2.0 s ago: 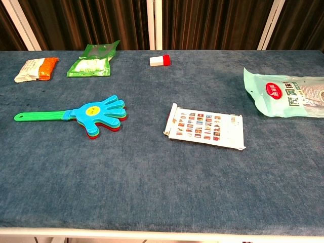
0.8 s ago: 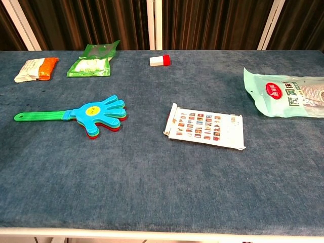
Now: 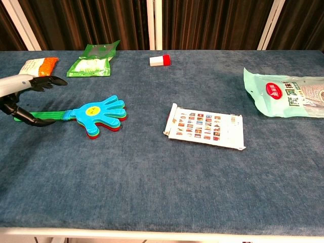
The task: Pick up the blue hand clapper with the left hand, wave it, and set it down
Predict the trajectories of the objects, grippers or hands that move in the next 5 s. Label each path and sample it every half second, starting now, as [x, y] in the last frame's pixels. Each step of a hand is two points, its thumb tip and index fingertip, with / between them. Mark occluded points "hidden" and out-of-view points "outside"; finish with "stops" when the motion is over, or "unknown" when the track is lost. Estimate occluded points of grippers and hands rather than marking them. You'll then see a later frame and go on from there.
blue hand clapper: [83, 115] [83, 115] [83, 115] [82, 113] [80, 107] [76, 97] [69, 78] [57, 62] [21, 21] hidden hidden
left robot hand: [55, 121]/[67, 84] [64, 123]/[74, 94] [69, 124]/[77, 105] [72, 118]/[73, 106] [69, 112]/[71, 99] [68, 113]/[71, 98] [67, 112]/[73, 92] [62, 94]/[61, 75] [31, 44]/[24, 37] [5, 30]/[1, 21] [9, 32]/[6, 23]

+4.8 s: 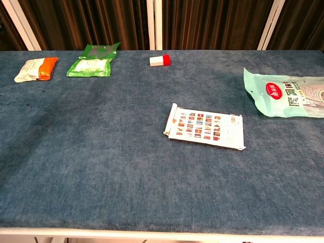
blue hand clapper: hidden hidden [36, 27] hidden [25, 33] [50, 75] [1, 4] hidden [46, 50] [62, 85] [75, 77]
left robot hand: [2, 28]/[0, 18] [21, 39]/[16, 31] [32, 44]/[25, 35] [21, 30]/[14, 19] [40, 57]/[36, 47] [39, 81]/[39, 64] [24, 43]/[27, 22] [23, 34]/[16, 19] [39, 68]/[34, 54] [45, 86]/[42, 70] [58, 80]/[54, 50]

